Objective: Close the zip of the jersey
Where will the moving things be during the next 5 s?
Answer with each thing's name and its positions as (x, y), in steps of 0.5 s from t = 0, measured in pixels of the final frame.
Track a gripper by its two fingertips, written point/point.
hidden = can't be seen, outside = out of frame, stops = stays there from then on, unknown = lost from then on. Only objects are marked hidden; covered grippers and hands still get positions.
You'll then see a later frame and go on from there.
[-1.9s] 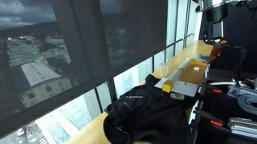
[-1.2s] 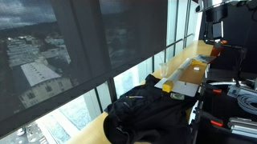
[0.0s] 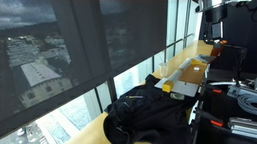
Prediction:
gripper: (217, 45)/(217, 48) (195, 51)/(195, 55) (179, 69)/(178, 75) (166, 80)/(164, 86) (164, 84)/(161, 91) (162, 87)/(158, 94) (163, 88)/(159, 94) (163, 87)/(158, 93) (164, 89)/(159, 95) (163, 91)/(158, 97) (163, 91)/(159, 98)

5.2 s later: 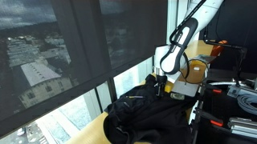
gripper: (163, 91)/(159, 98) (163, 93)/(159, 100) (163, 92)/(160, 99) (163, 91)/(159, 98) (163, 92)/(159, 99) (162, 95)/(158, 102) (162, 96)/(158, 103) (159, 94)/(155, 101) (162, 92)/(158, 99) stops

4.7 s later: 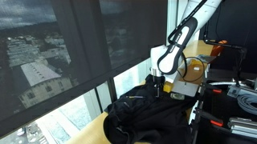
gripper: (162, 92)/(158, 99) (162, 92)/(158, 99) (162, 94)/(159, 100) (161, 97)/(160, 100) (161, 98)/(160, 99) (160, 98)/(160, 98) (158, 96)/(158, 97) (157, 97)/(157, 98) (155, 100)/(155, 101) (152, 104)/(152, 104) (150, 105)/(150, 106)

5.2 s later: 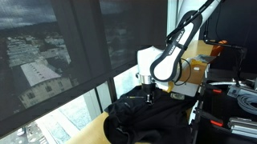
gripper: (151, 106)/(151, 107) (148, 108)/(148, 109) (148, 98)/(148, 103) (153, 93)/(153, 102) (154, 98)/(156, 108) (154, 96)/(155, 105) (152, 97)/(153, 107) (152, 99)/(153, 109) (152, 100)/(153, 108) stops

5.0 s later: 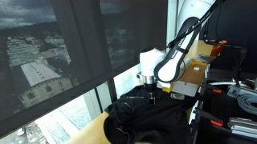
gripper: (152, 100)/(152, 106) (152, 102)/(152, 107) (152, 103)/(153, 104) (152, 103)/(153, 104) (151, 104)/(151, 104) (150, 105)/(151, 106) (149, 104)/(149, 105) (146, 107)/(147, 108) (141, 110)/(142, 111) (138, 111)/(138, 112) (137, 114)/(137, 115)

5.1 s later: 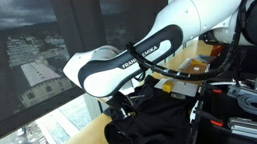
black zip jersey: (149, 115) (149, 116) (150, 117) (150, 118) (151, 120) (151, 121) stops
purple and yellow pen: (137, 97) (137, 98) (138, 99) (138, 100) (139, 102) (138, 104) stops
gripper: (137, 114)/(137, 115) (138, 117)/(138, 118) (141, 122)/(141, 123) (143, 126)/(143, 127) (143, 133)/(144, 135) (144, 142)/outside outside (138, 142)/outside stops

